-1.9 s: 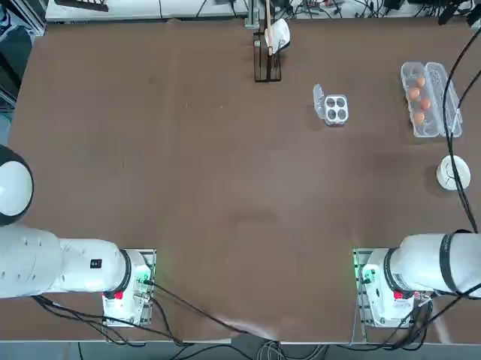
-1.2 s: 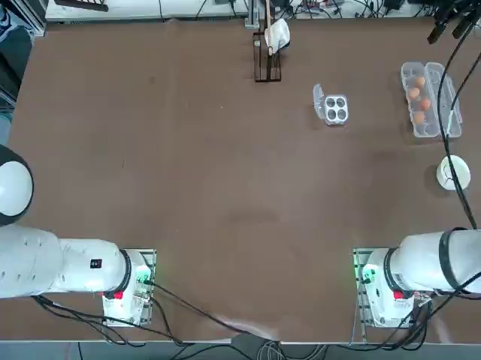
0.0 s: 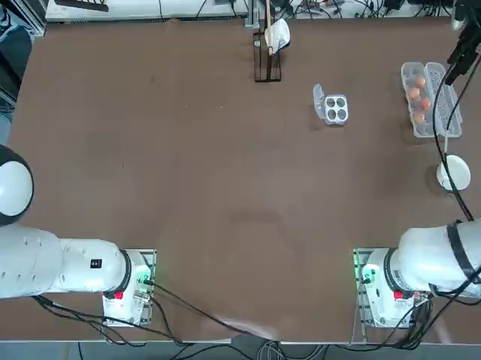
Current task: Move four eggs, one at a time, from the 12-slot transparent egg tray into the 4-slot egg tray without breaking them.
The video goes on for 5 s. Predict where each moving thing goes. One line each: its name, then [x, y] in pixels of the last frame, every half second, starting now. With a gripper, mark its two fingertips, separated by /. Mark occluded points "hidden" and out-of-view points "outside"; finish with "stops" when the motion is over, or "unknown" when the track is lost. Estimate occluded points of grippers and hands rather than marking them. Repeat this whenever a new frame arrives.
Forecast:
right gripper: [449, 62]/[447, 84] [442, 78]/[442, 100] [435, 88]/[436, 111] [425, 95]/[428, 116] [422, 99]/[425, 120] [420, 106]/[423, 125] [418, 107]/[421, 126] stops

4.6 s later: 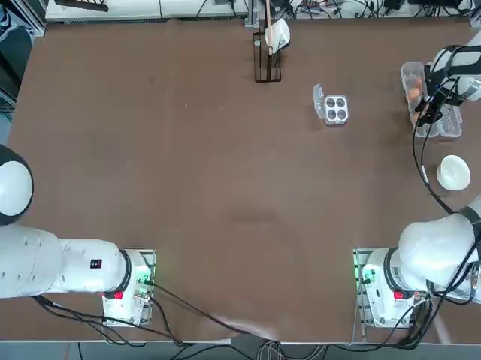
brown egg: [419, 118] [418, 117] [419, 116] [421, 113] [420, 106] [407, 101] [389, 97] [371, 96] [349, 98] [339, 100] [334, 104]
right gripper: [416, 110]/[419, 126] [416, 110]/[419, 126] [418, 109]/[420, 125] [420, 105]/[422, 121] [420, 97]/[421, 113] [408, 93]/[406, 107] [389, 90]/[386, 101] [369, 91]/[369, 97] [345, 99]/[355, 93] [334, 102]/[345, 96] [328, 105]/[340, 100]

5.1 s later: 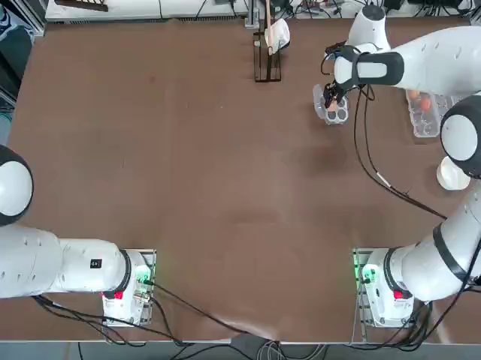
right gripper: [326, 106]/[338, 101] [326, 109]/[339, 104] [327, 112]/[340, 107] [328, 106]/[344, 100] [362, 82]/[379, 75] [395, 85]/[399, 76] [409, 75]/[409, 86] [416, 74]/[415, 95] [415, 80]/[417, 101] [415, 83]/[417, 103] [411, 84]/[412, 103]

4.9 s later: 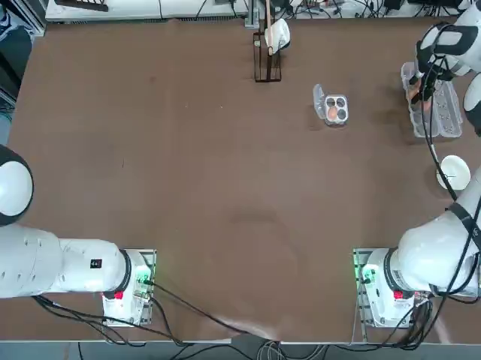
brown egg: [414, 93] [414, 93] [414, 93] [414, 93] [414, 90] [416, 83] [400, 87] [378, 86] [360, 85] [350, 85] [344, 87]
right gripper: [411, 83]/[413, 103] [410, 85]/[412, 104] [410, 87]/[413, 104] [411, 86]/[413, 102] [412, 83]/[413, 98] [416, 74]/[415, 90] [401, 79]/[397, 91] [375, 84]/[381, 85] [354, 86]/[367, 81] [343, 86]/[357, 84] [337, 88]/[350, 87]

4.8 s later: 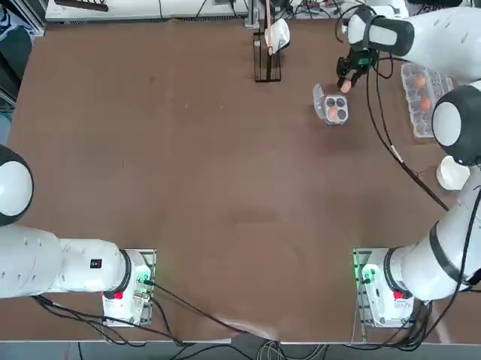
brown egg: [346, 85] [341, 89] [337, 93] [334, 96] [333, 97] [332, 99] stops
right gripper: [339, 86]/[352, 85] [335, 90]/[348, 88] [330, 93]/[344, 92] [327, 96]/[341, 95] [327, 98]/[340, 97] [326, 98]/[340, 97] [327, 95]/[346, 94] [341, 84]/[360, 82] [355, 74]/[374, 70] [377, 69]/[396, 61] [380, 77]/[395, 65]

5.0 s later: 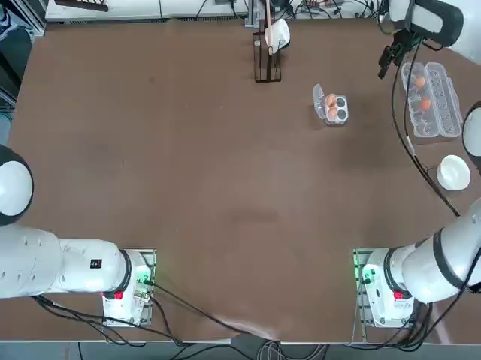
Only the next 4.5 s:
right gripper: [380, 77]/[395, 65] [408, 85]/[417, 76] [423, 84]/[426, 89] [426, 78]/[426, 99] [428, 81]/[430, 102] [426, 85]/[428, 106] [425, 91]/[428, 111] [425, 94]/[428, 113] stops

